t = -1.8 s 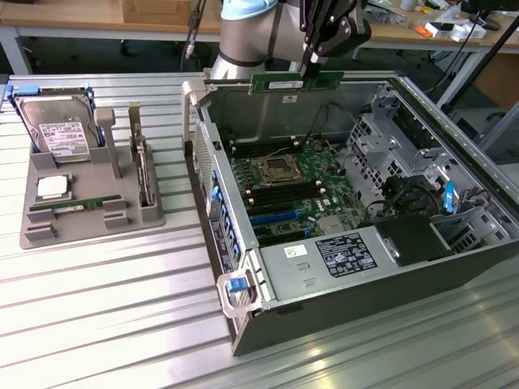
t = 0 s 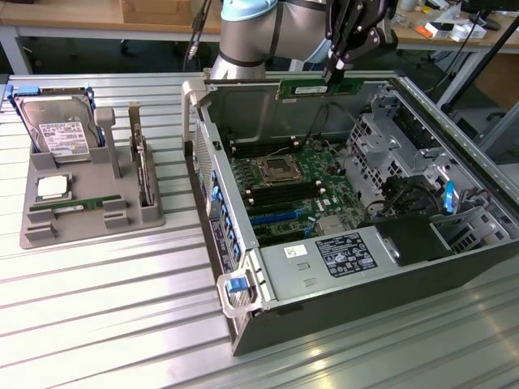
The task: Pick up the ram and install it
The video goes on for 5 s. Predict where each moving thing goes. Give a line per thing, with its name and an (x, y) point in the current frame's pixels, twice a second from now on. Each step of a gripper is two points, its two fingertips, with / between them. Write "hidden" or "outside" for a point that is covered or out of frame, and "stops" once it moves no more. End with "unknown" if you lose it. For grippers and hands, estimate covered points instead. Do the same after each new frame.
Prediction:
green RAM stick: (319, 88) (322, 90) (324, 91) (324, 91) (323, 92) (323, 94) (324, 99) (328, 102) (333, 103) (337, 105) (339, 108)
gripper: (331, 81)/(332, 82) (334, 84)/(335, 85) (335, 84)/(335, 85) (335, 84)/(335, 85) (335, 84)/(335, 85) (333, 90)/(334, 90) (336, 93)/(336, 94) (340, 95)/(341, 96) (345, 97)/(346, 98) (348, 99)/(348, 100) (348, 102)/(349, 103)

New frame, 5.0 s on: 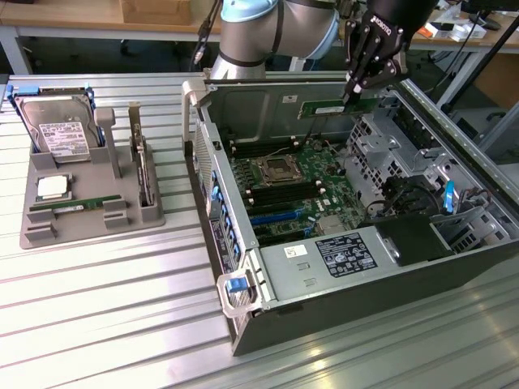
green RAM stick: (339, 108) (337, 112) (336, 116) (334, 119) (333, 122) (332, 125) (330, 128) (329, 131) (328, 135) (327, 137) (326, 139)
gripper: (348, 102)/(349, 103) (347, 106)/(348, 107) (345, 110)/(346, 111) (344, 114)/(344, 115) (343, 117)/(343, 117) (342, 119)/(342, 120) (341, 122)/(341, 122) (339, 126)/(339, 127) (337, 129)/(338, 130) (336, 132)/(336, 133) (335, 134)/(335, 135)

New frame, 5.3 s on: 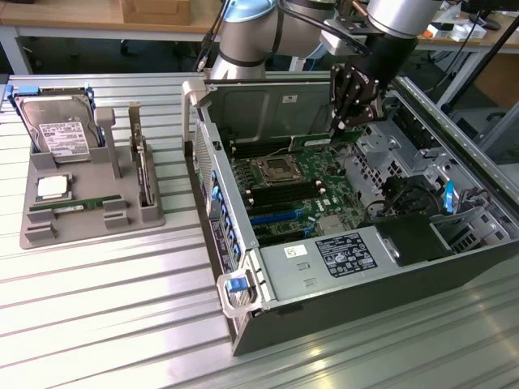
green RAM stick: (325, 140) (324, 143) (323, 145) (322, 148) (321, 149) (320, 151) (320, 152) (319, 153) (319, 155) stops
gripper: (334, 135)/(335, 136) (333, 137)/(334, 138) (332, 140)/(333, 141) (331, 142)/(332, 143) (330, 144)/(331, 145) (329, 146)/(330, 147) (329, 147)/(329, 148) (328, 149)/(329, 149) (328, 150)/(328, 150) stops

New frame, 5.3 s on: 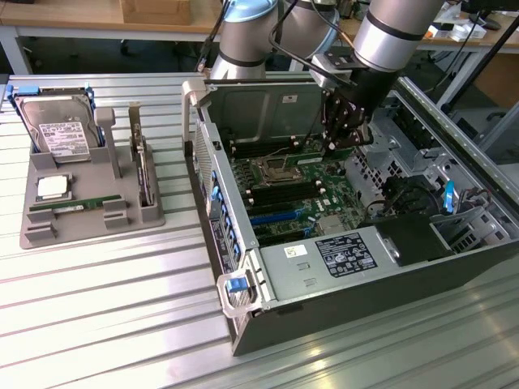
green RAM stick: (318, 159) (317, 160) (316, 162) (315, 163) (314, 165) (314, 167) (313, 168) (312, 169) stops
gripper: (326, 154)/(326, 155) (325, 156)/(326, 156) (324, 157)/(325, 158) (324, 159)/(324, 160) (323, 160)/(323, 161) (322, 162)/(322, 163) (322, 163)/(322, 164) (321, 165)/(321, 166) (320, 166)/(321, 167) stops

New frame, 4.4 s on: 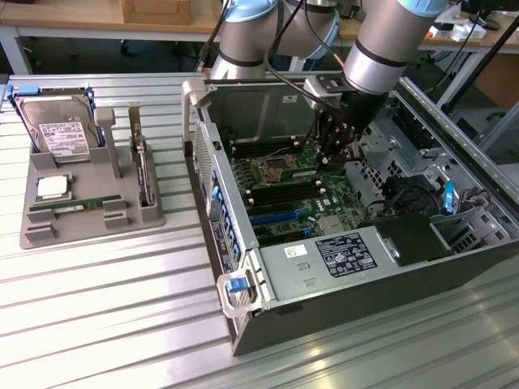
green RAM stick: (311, 172) (311, 173) (310, 174) (310, 175) (309, 176) (309, 178) (308, 179) (307, 180) (306, 181) (303, 182) (301, 182)
gripper: (320, 167)/(320, 168) (319, 168)/(320, 169) (319, 170)/(319, 170) (318, 171)/(319, 171) (318, 172)/(318, 173) (317, 173)/(317, 174) (316, 174)/(317, 175) (316, 175)/(317, 176) stops

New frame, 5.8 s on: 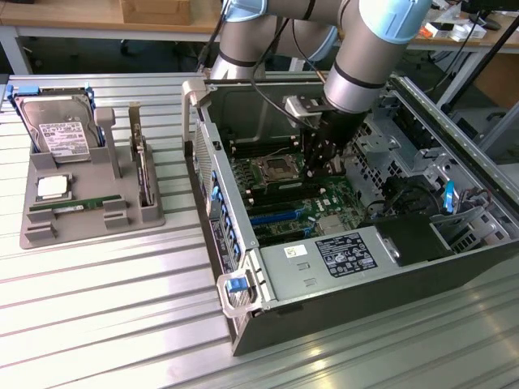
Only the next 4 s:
green RAM stick: (298, 184) (292, 185) (286, 186) (287, 185) (289, 188) (290, 192) stops

